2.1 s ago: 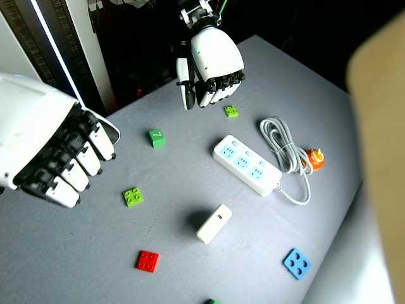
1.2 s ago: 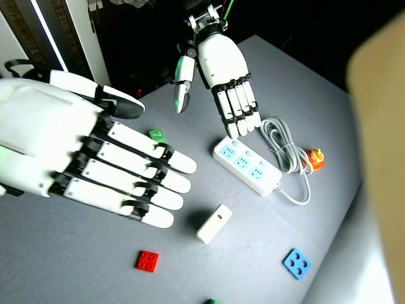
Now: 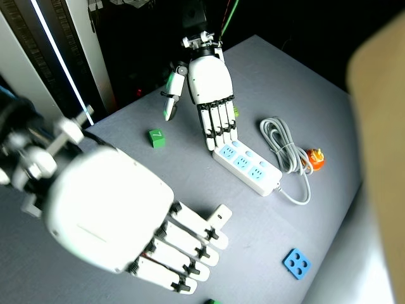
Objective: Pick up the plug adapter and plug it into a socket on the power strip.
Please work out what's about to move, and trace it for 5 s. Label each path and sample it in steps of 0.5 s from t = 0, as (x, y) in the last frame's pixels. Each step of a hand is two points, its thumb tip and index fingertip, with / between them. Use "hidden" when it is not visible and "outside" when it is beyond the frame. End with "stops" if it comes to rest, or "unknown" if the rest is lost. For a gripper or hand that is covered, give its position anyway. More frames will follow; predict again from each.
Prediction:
left robot hand: (166, 199)/(227, 245) (179, 204)/(236, 244) (193, 208)/(245, 243) (206, 213)/(254, 241) (208, 216)/(255, 243) (207, 217)/(252, 245) (208, 218)/(254, 244) (207, 218)/(253, 243) (207, 219)/(244, 239) (207, 219)/(229, 230) (210, 215)/(226, 222)
right robot hand: (167, 120)/(211, 149) (170, 123)/(215, 151) (173, 126)/(218, 153) stops

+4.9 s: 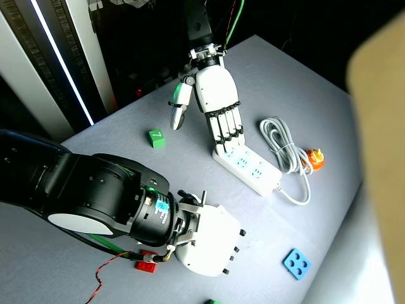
white plug adapter: (213, 224) (228, 210) (244, 196) (261, 167) (263, 166) (261, 165) (261, 169) stops
left robot hand: (206, 218)/(222, 225) (224, 202)/(242, 209) (242, 186)/(262, 193) (259, 157)/(277, 164) (261, 157)/(277, 164) (258, 156)/(275, 162) (258, 159)/(275, 166) stops

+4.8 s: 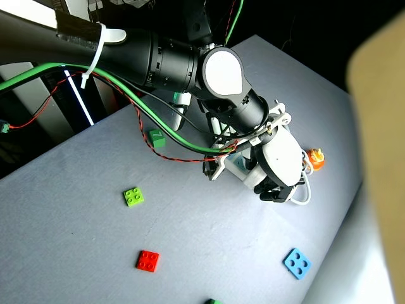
left robot hand: (258, 160)/(275, 167) (258, 161)/(275, 168) (258, 161)/(275, 168) (258, 161)/(274, 168) (256, 158)/(278, 168) (253, 155)/(284, 167) (252, 153)/(286, 161) (250, 152)/(288, 155) (241, 151)/(281, 151) (200, 150)/(241, 150) (166, 148)/(203, 145)
right robot hand: (175, 130)/(221, 155) (175, 130)/(221, 155) (175, 130)/(221, 155) (176, 130)/(221, 155) (176, 130)/(221, 155) (177, 130)/(221, 154) (179, 129)/(224, 153) (182, 129)/(226, 152) (187, 128)/(229, 149) (197, 126)/(234, 141) (205, 123)/(235, 130)

